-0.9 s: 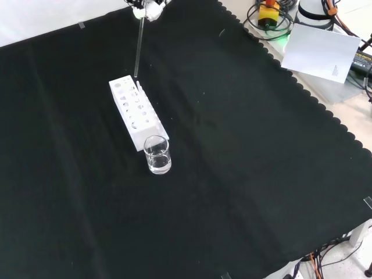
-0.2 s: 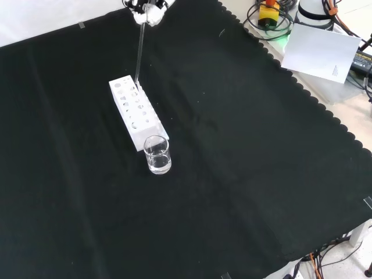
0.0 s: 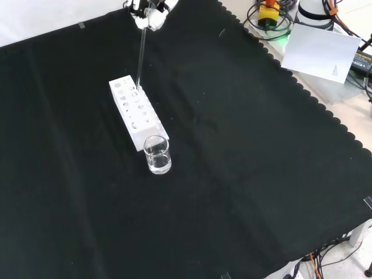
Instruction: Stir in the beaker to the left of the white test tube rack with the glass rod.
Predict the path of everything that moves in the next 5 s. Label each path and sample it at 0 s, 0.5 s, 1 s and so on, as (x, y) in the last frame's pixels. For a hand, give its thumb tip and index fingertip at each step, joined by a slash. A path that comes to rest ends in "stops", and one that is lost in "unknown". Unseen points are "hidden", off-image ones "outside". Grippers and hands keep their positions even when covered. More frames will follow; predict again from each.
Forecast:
glass rod: (142, 47) (156, 63) (164, 78) (166, 85) (165, 93) (159, 98) (155, 102) (156, 110) (157, 118) (157, 124) (152, 127)
five-fingered robot hand: (152, 26)/(143, 24) (166, 40)/(157, 40) (175, 54)/(166, 55) (176, 60)/(167, 62) (174, 68)/(165, 70) (168, 74)/(159, 77) (163, 79)/(154, 82) (162, 89)/(154, 93) (162, 98)/(155, 102) (162, 105)/(155, 109) (156, 108)/(149, 114)

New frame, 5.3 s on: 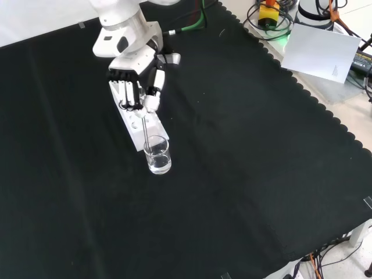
glass rod: (145, 126) (145, 121) (156, 123) (150, 124) (149, 121) (156, 125) (156, 129) (150, 125) (150, 120) (149, 121) (149, 123)
five-fingered robot hand: (149, 108)/(141, 113) (149, 101)/(141, 106) (160, 103)/(153, 108) (155, 105)/(147, 110) (153, 102)/(146, 107) (161, 106)/(153, 111) (161, 110)/(153, 116) (155, 106)/(147, 111) (155, 100)/(147, 105) (154, 102)/(147, 107) (154, 103)/(146, 109)

